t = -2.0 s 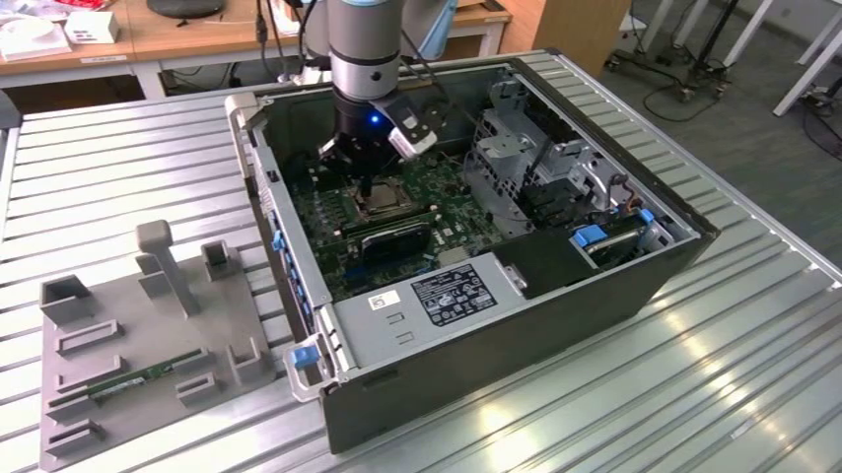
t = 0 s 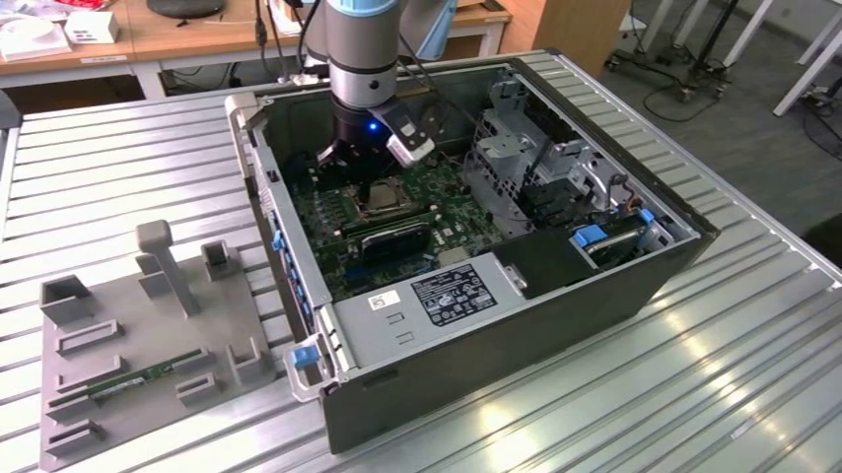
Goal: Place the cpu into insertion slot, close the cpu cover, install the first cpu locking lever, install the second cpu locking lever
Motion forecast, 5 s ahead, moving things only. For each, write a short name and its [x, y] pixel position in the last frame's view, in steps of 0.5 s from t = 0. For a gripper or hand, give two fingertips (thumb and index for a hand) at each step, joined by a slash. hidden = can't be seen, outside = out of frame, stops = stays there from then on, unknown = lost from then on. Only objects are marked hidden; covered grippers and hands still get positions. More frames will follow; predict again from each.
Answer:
human hand: outside [829, 143]/[835, 156] [828, 138]/[835, 150] [820, 124]/[826, 135] [784, 92]/[788, 104] [772, 97]/[778, 109] [776, 104]/[781, 115] [784, 110]/[789, 120] [803, 121]/[809, 131] [821, 132]/[829, 142] [827, 116]/[833, 126]

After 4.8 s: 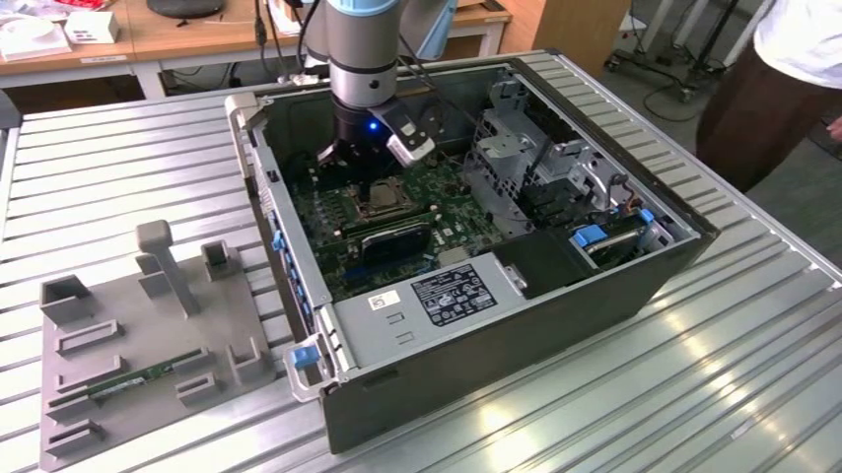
human hand: [828, 129]/[834, 138] [826, 98]/[832, 107] [794, 75]/[802, 85] [743, 58]/[753, 68] outside outside outside outside outside outside outside
gripper: [364, 198]/[364, 199] [368, 198]/[367, 198] [374, 196]/[374, 196] [379, 195]/[378, 195] [380, 194]/[380, 194] [380, 192]/[380, 192] stops

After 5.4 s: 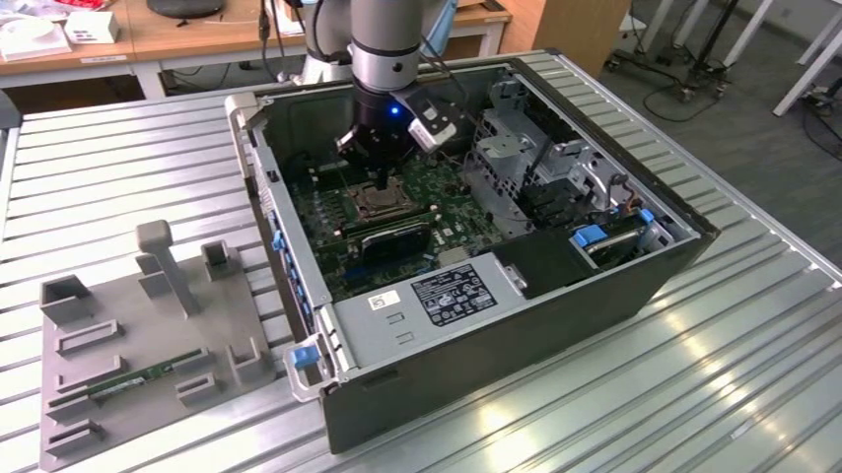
gripper: [381, 187]/[380, 187] [381, 184]/[380, 184] [381, 181]/[381, 182] [381, 181]/[381, 181] [381, 181]/[381, 181] [380, 181]/[380, 181] [376, 182]/[376, 183] [367, 185]/[367, 185] [358, 187]/[357, 187] [348, 190]/[348, 190] [342, 191]/[342, 191]

